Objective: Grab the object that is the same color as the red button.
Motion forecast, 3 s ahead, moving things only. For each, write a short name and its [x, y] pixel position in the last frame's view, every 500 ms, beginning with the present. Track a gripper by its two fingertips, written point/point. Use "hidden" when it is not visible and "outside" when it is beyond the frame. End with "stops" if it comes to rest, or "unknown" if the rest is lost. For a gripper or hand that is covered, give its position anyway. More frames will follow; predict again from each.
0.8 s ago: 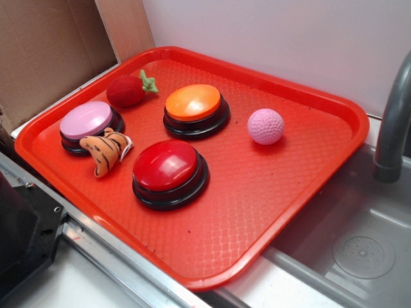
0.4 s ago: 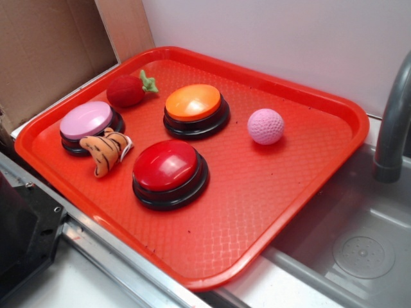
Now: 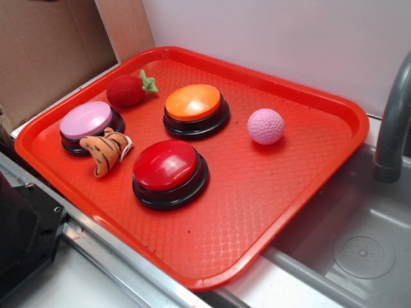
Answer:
red plush strawberry: [130, 90] [130, 90] [129, 90] [126, 89] [124, 89] [120, 74] [117, 65]
robot's right gripper: outside [66, 23]/[112, 20] [96, 60]/[140, 55] [107, 89]/[149, 83] [109, 100]/[145, 94] [114, 96]/[140, 92] [117, 60]/[142, 59]

